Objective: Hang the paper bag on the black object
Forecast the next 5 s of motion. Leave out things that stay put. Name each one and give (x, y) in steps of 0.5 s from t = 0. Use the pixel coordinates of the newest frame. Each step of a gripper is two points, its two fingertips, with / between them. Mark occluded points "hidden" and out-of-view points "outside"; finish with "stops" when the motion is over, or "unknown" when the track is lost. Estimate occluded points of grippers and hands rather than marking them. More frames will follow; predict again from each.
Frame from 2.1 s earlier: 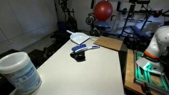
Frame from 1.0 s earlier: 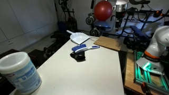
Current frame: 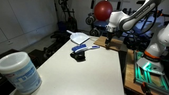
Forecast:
brown paper bag: (109, 43) (109, 43) (110, 43) (110, 43) (110, 42) (109, 38) (107, 33) (105, 33) (105, 32) (106, 32) (108, 32)
gripper: (109, 43)/(106, 46) (108, 46)/(105, 49) (106, 47)/(105, 48) (105, 45)/(105, 46) (106, 42)/(106, 42) (107, 35)/(107, 35) (106, 29)/(105, 30) (104, 27)/(104, 27) (105, 25)/(105, 25) (108, 22)/(108, 22) (109, 22)/(109, 22)

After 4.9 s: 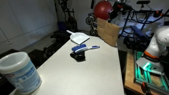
brown paper bag: (108, 32) (108, 30) (108, 29) (107, 26) (103, 26) (100, 26) (100, 25) (101, 25) (102, 26) (103, 26) (103, 24)
gripper: (109, 23)/(109, 23) (109, 21)/(109, 21) (109, 20)/(109, 20) (108, 16)/(108, 16) (104, 18)/(104, 18) (101, 18)/(101, 18) (101, 18)/(101, 18) (102, 17)/(102, 17) (104, 18)/(104, 18) (106, 18)/(106, 18) (106, 16)/(106, 16)

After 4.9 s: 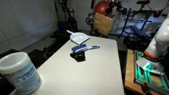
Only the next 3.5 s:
brown paper bag: (103, 24) (103, 25) (101, 27) (95, 29) (89, 31) (87, 31) stops
gripper: (106, 16)/(106, 16) (106, 18)/(106, 18) (107, 20)/(107, 20) (108, 21)/(107, 21) (111, 21)/(107, 21) (112, 19)/(107, 19) (113, 15)/(107, 16) (114, 13)/(108, 15)

